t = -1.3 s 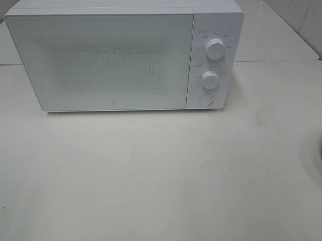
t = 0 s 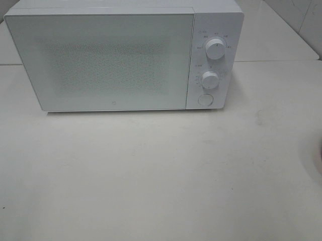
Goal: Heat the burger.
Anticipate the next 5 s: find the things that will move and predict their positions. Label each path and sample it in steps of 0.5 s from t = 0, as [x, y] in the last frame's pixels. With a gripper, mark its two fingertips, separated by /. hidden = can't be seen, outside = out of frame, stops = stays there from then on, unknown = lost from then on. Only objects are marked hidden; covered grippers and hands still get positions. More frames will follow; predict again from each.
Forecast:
black robot gripper: outside outside outside [286, 56]/[289, 54] [259, 71]/[262, 69] [241, 83]/[244, 82] [229, 95]/[233, 94] [217, 106]/[221, 106] [222, 109]/[224, 112] [224, 115]/[225, 119] [220, 116]/[221, 120]

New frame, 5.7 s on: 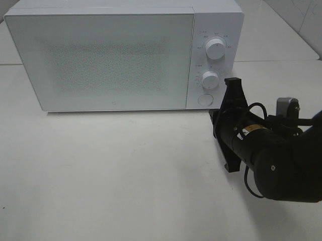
white microwave door: [108, 62] [108, 62] [108, 62] [108, 62] [105, 65] [94, 81] [83, 97] [61, 110] [55, 113] stops
black robot gripper: [212, 111]/[212, 115] [208, 106]/[209, 110] [206, 103]/[206, 106] [204, 100]/[204, 104] [202, 98]/[203, 101] [202, 98]/[203, 101] [202, 97]/[202, 101] [206, 99]/[206, 103] [207, 109]/[208, 113] [220, 131]/[222, 134] [247, 153]/[251, 155]

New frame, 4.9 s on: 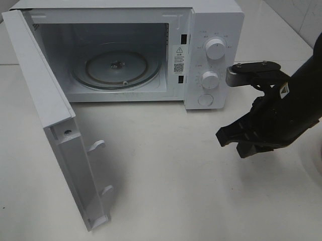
black robot gripper: [240, 155]/[243, 157] [278, 145]/[281, 147] [314, 147]/[318, 149] [316, 151]/[320, 153] [317, 158]/[321, 159] [317, 164]/[321, 166] [315, 171]/[320, 171] [314, 175]/[319, 175] outside outside outside

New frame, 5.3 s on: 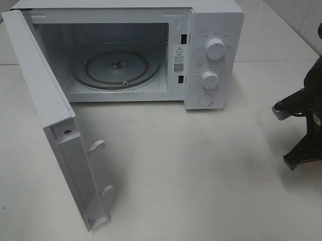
pink plate: hidden hidden hidden [318, 124] [307, 128] [285, 139] [256, 141] [217, 139] [197, 130] [183, 119] [171, 108]
burger with lettuce: hidden hidden hidden hidden [302, 108] [282, 112] [242, 109] [199, 109] [178, 104] [163, 96] [151, 87]
black robot gripper: outside outside outside [318, 143]/[317, 152] [311, 149]/[310, 158] [293, 163]/[293, 173] [267, 169]/[267, 178] [238, 166]/[238, 175] [222, 153]/[223, 162] [210, 139]/[211, 148] [203, 128]/[204, 136]

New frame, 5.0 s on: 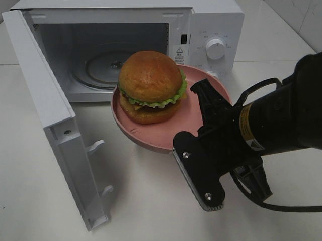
pink plate: [171, 108] [172, 110] [165, 111] [162, 114] [158, 109] [143, 99] [130, 91] [124, 84] [117, 78] [115, 74] [114, 70]
burger with lettuce: [151, 87] [152, 90] [146, 93] [143, 95] [140, 92] [127, 83] [116, 74] [111, 68] [107, 62] [105, 57] [104, 52]
black robot gripper: [203, 128]/[204, 136] [208, 126]/[209, 135] [207, 126]/[207, 135] [209, 127]/[209, 135] [204, 122]/[204, 130] [184, 109]/[184, 117] [165, 99]/[166, 106] [154, 91]/[155, 98] [144, 83]/[145, 90] [139, 79]/[140, 85] [135, 75]/[136, 81]

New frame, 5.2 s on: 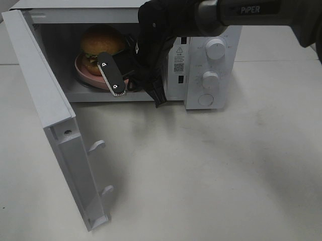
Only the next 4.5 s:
burger with lettuce: [103, 51] [101, 52] [99, 53] stops
black robot gripper: [134, 73]/[135, 79] [133, 70]/[135, 86] [133, 66]/[135, 92] [132, 63]/[135, 98] [141, 56]/[147, 103] [155, 56]/[162, 111] [187, 75]/[187, 123] [229, 110]/[224, 131] [268, 133]/[268, 142] [301, 168]/[305, 174]

